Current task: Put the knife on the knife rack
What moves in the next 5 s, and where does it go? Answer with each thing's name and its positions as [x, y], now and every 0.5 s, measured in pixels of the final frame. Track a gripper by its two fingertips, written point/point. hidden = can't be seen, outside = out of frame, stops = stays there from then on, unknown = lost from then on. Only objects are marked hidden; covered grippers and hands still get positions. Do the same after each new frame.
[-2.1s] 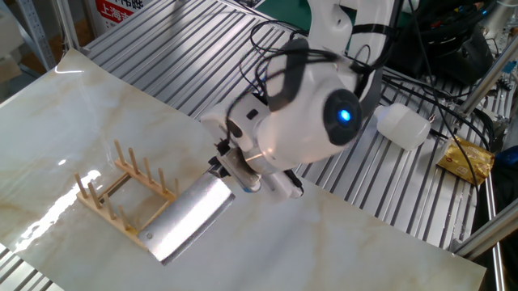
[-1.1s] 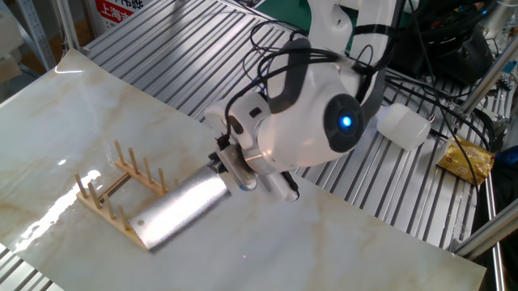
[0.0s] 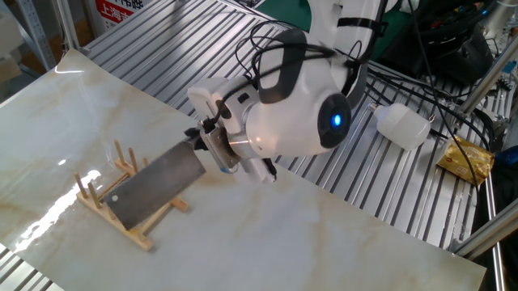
steel cleaver knife: [166, 175] [158, 172] [150, 169] [144, 166] [136, 164] [129, 161] [122, 159] [116, 157] [114, 156] stops
gripper: [188, 134]/[193, 142] [179, 129]/[184, 137] [173, 126]/[178, 134] [167, 126]/[172, 134] [164, 125]/[168, 133] [153, 120]/[157, 128] [146, 119]/[150, 127] [144, 119]/[149, 126] [136, 115]/[140, 123] stops

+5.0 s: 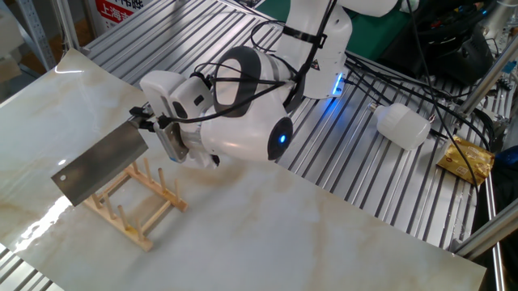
steel cleaver knife: [112, 154] [113, 153] [113, 152] [114, 152] [115, 152] [116, 152] [117, 156] [119, 159] [121, 164] [123, 169] [124, 172]
gripper: [135, 115]/[139, 122] [136, 115]/[141, 122] [136, 114]/[140, 121] [139, 114]/[143, 122] [141, 115]/[145, 122] [140, 114]/[143, 122] [142, 119]/[145, 126] [141, 122]/[145, 129] [144, 127]/[147, 134] [145, 132]/[149, 139] [145, 137]/[149, 143]

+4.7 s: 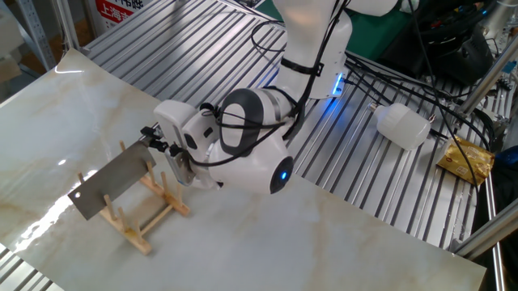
gripper: [146, 134]/[149, 141] [145, 137]/[149, 144] [145, 138]/[149, 144] [144, 140]/[148, 146] [145, 140]/[148, 147] [149, 141]/[152, 148] stops

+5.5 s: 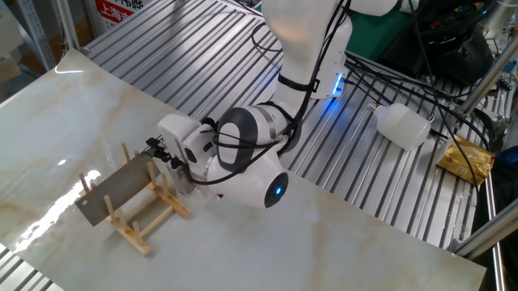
gripper: [151, 144]/[154, 151] [151, 144]/[154, 151] [151, 144]/[154, 151] [151, 144]/[154, 151] [145, 134]/[160, 161] [148, 137]/[164, 164] [157, 140]/[173, 168] [173, 147]/[190, 176] [185, 147]/[206, 177] [183, 146]/[210, 174] [184, 145]/[216, 170]

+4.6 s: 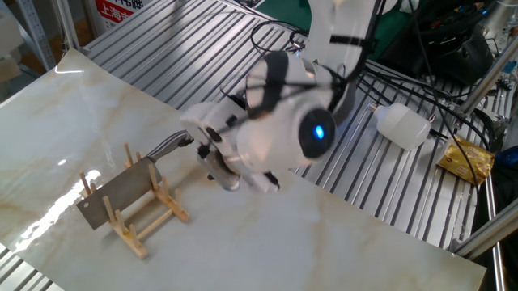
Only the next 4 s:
gripper: [183, 146]/[210, 174] [184, 145]/[216, 170] [188, 140]/[223, 162] [196, 130]/[233, 149] [205, 123]/[241, 143] [207, 121]/[242, 143] stops

